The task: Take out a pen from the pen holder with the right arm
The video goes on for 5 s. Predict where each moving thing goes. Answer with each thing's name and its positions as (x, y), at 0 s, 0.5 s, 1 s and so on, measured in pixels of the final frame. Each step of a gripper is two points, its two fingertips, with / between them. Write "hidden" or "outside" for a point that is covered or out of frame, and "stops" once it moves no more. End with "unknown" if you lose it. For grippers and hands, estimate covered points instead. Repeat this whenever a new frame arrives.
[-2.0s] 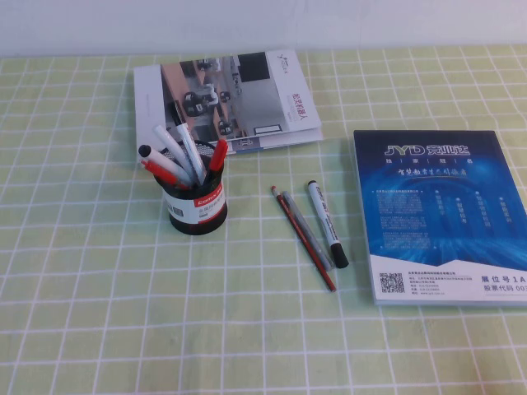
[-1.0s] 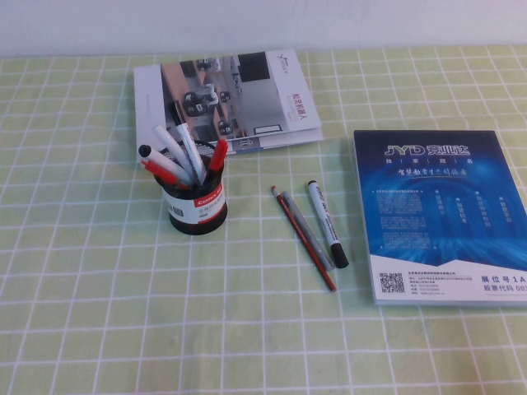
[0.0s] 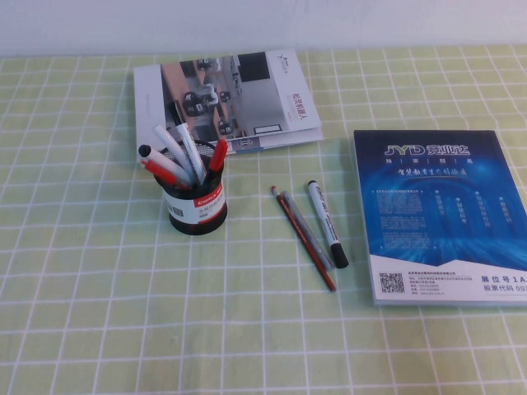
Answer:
red and black pen: (211, 179) (211, 179) (211, 179) (211, 179) (211, 179) (211, 179) (211, 179) (211, 179) (211, 178) (210, 175) (207, 152)
black robot gripper: outside outside (400, 262)/(395, 234) (303, 237)/(303, 190) (235, 215)/(239, 158) (210, 197)/(216, 145) (197, 195)/(205, 147) (195, 196)/(203, 148) (195, 193)/(206, 146) (193, 189)/(207, 150) (187, 162)/(200, 117)

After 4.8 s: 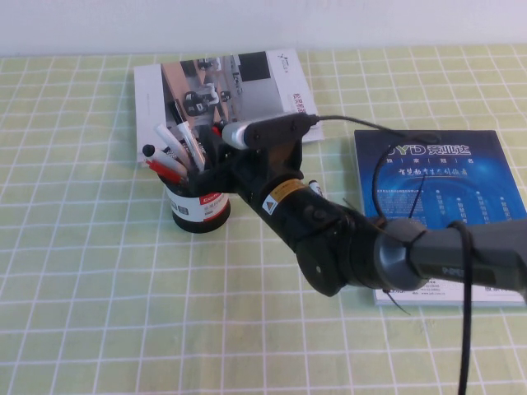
red and black pen: (208, 168) (204, 129) (271, 160) (281, 194) (291, 229) (294, 242) (286, 244) stops
black robot gripper: (189, 181)/(204, 139) (183, 134)/(194, 85) (238, 138)/(245, 102) (238, 161)/(254, 144) (239, 184)/(262, 186) (238, 195)/(264, 204) (241, 189)/(267, 199) (344, 231)/(353, 213) (490, 300)/(485, 282) outside outside

